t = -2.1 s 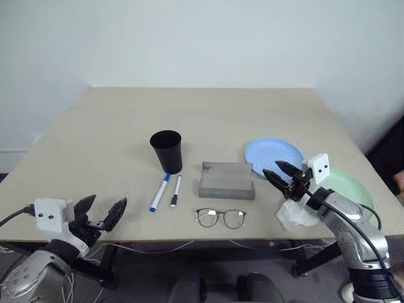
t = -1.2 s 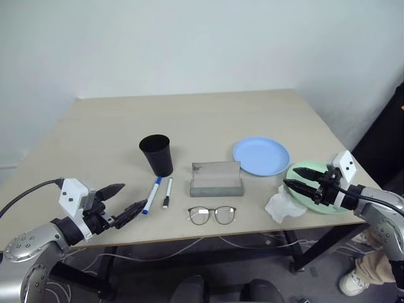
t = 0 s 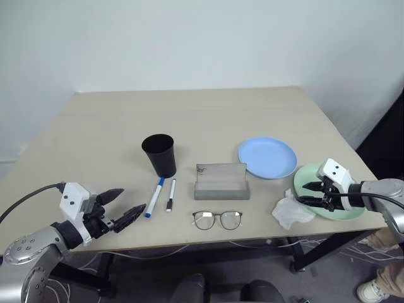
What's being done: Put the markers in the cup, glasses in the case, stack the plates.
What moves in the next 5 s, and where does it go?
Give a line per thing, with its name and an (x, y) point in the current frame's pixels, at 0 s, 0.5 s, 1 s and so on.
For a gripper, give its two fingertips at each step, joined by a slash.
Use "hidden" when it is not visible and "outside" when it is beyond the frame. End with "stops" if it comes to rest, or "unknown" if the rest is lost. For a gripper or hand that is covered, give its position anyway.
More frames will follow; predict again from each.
green plate: (330, 192) (326, 186) (326, 189) (324, 188) (322, 187) (321, 186) (321, 186) (321, 184) (323, 183) (324, 184) (313, 176)
blue plate: (268, 158) (266, 157) (263, 157) (262, 156) (261, 155) (259, 154) stops
left gripper: (124, 189)/(146, 205) (124, 193)/(146, 207) (123, 193)/(146, 207) (123, 194)/(146, 208) (123, 196)/(146, 210) (123, 198)/(146, 211) stops
right gripper: (302, 186)/(296, 199) (294, 192)/(292, 196) (294, 184)/(294, 186) (294, 175)/(289, 180) (296, 167)/(284, 174) (296, 160)/(280, 170) (296, 164)/(281, 172) (296, 171)/(287, 175) (296, 172)/(287, 176) (295, 175)/(286, 178) (285, 174)/(281, 176)

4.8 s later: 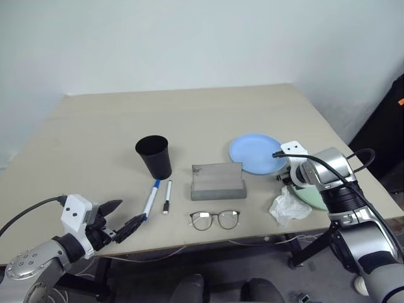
green plate: (323, 184) (298, 165) (272, 145) (252, 139) (249, 147) (250, 151) stops
crumpled white tissue: (290, 207) (287, 206) (285, 205) (283, 204) (283, 204) (283, 204) (283, 204) (283, 204) (283, 204) (278, 197) (258, 164)
left gripper: (122, 201)/(146, 214) (123, 199)/(146, 212) (123, 197)/(147, 211) (125, 193)/(148, 208) (124, 190)/(147, 205) stops
right gripper: (292, 179)/(287, 181) (275, 166)/(270, 169) (257, 154)/(254, 157) (247, 152)/(244, 156) (246, 159)/(243, 164) (248, 162)/(245, 173) (255, 173)/(257, 187) (262, 183)/(269, 201) (265, 194)/(272, 209) (264, 189)/(265, 193) (253, 151)/(252, 155)

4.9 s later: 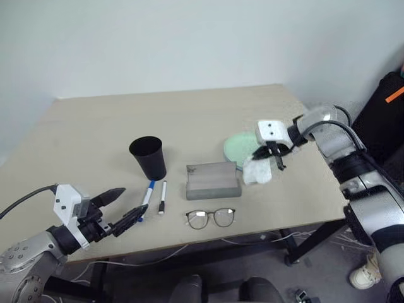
green plate: (252, 151) (248, 151) (246, 151) stops
blue plate: (252, 154) (247, 153) stops
crumpled white tissue: (258, 169) (258, 148) (254, 147) (249, 151) stops
eyeglasses: (211, 219) (207, 219) (206, 219) (205, 218) (205, 218) (205, 218) (206, 217) (207, 218) (207, 217) (211, 193) (211, 176)
black cup: (150, 158) (144, 159) stops
left gripper: (126, 189)/(148, 205) (127, 189)/(149, 206) (139, 187)/(159, 205) (153, 184)/(171, 205) (177, 180)/(189, 205) (204, 190)/(208, 218) (209, 199)/(211, 220) (211, 206)/(212, 217) (212, 210)/(213, 213) (215, 188)/(215, 191) (215, 173)/(215, 175)
right gripper: (252, 155)/(252, 159) (254, 134)/(253, 139) (251, 138)/(253, 146) (249, 148)/(252, 161) (244, 156)/(253, 183) (241, 169)/(251, 196) (239, 170)/(249, 199) (239, 170)/(249, 198) (238, 171)/(248, 199) stops

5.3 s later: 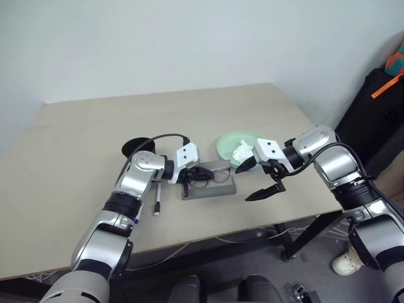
eyeglasses: (210, 176) (209, 186) (211, 187) (209, 187) (207, 188) (207, 188) hidden hidden hidden hidden hidden
gray glasses case: (208, 180) (210, 181) (210, 183) (210, 183) (210, 183) (210, 183) (210, 187) (210, 192) stops
left gripper: (213, 174)/(213, 177) (213, 183)/(214, 187) (215, 185)/(215, 188) (215, 178)/(217, 188) (216, 169)/(219, 188) (213, 154)/(214, 160) (209, 167)/(209, 170) (208, 179)/(208, 182) (201, 173)/(205, 177) (177, 161)/(199, 170) (154, 181)/(181, 184)

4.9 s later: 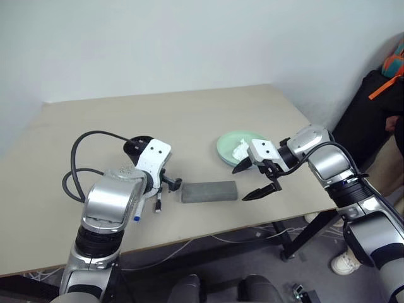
black-capped white marker: (160, 196) (160, 196) (160, 196) (165, 194) (185, 172) (153, 93) (141, 102) (142, 123) hidden hidden (143, 162)
left gripper: (155, 177)/(181, 181) (153, 194)/(181, 196) (153, 198)/(170, 201) (162, 198)/(166, 199) (182, 174)/(186, 176) (150, 97)/(156, 97) (138, 104)/(145, 104) (139, 125)/(145, 125) (134, 128)/(153, 130) (128, 148)/(151, 153) (122, 168)/(150, 176)

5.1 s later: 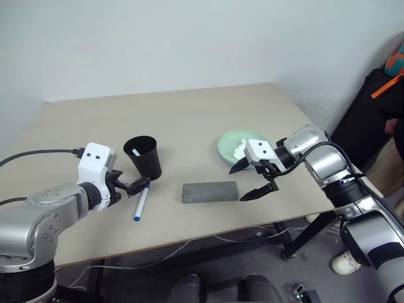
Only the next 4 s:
black-capped white marker: (143, 162) (143, 162) (143, 162) (143, 162) (143, 162) hidden hidden hidden (117, 191)
blue-capped white marker: (143, 200) (143, 200) (143, 200) (144, 201) (169, 189) (160, 120) (141, 117) hidden (120, 193)
black cup: (144, 158) (144, 158) (144, 158) (144, 158) (144, 158) (143, 158) (144, 158) (143, 158) (128, 176)
left gripper: (121, 172)/(150, 181) (131, 195)/(156, 200) (135, 199)/(151, 201) (141, 199)/(146, 201) (168, 187)/(172, 191) (157, 121)/(164, 124) (137, 118)/(147, 120) (131, 124)/(154, 128) (101, 162)/(128, 178)
right gripper: (229, 174)/(239, 200) (229, 174)/(239, 200) (229, 174)/(239, 201) (229, 174)/(239, 201) (228, 173)/(237, 200) (226, 174)/(236, 200) (225, 174)/(235, 200) (225, 174)/(235, 200) (221, 172)/(230, 199)

